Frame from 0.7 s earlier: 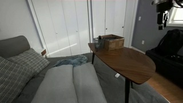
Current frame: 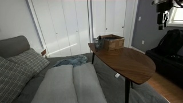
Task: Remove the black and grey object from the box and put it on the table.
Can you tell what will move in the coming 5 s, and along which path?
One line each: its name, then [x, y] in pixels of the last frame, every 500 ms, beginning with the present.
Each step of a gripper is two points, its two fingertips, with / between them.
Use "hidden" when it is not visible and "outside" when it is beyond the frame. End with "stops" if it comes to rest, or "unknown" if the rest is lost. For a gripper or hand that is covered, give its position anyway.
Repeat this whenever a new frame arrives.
black and grey oblong object: [109, 39] [109, 39] [109, 39] [109, 39] [109, 39] [109, 39] [109, 39] [109, 39] [109, 39] [109, 36] [109, 31]
gripper: [165, 27]/[161, 30] [163, 27]/[159, 30] [132, 19]/[127, 21] [116, 24]/[112, 26] [115, 23]/[111, 25] [120, 27]/[120, 28] [114, 30]/[114, 32] [112, 31]/[111, 34] [109, 37]/[109, 39] [108, 39]/[108, 41] [108, 32]/[108, 34]

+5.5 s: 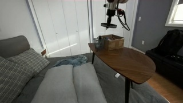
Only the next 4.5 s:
black and grey oblong object: [109, 25] [110, 29] [119, 43] [131, 56] [133, 58] [131, 59] [132, 63] [136, 67] [136, 66] [137, 68]
gripper: [107, 27]/[107, 29] [109, 31]/[107, 33] [117, 45]/[113, 46] [131, 60]/[125, 63] [135, 60]/[128, 63] [130, 59]/[125, 63] [132, 63]/[127, 68] [136, 65]/[130, 71] [136, 64]/[131, 69] [137, 62]/[129, 69]

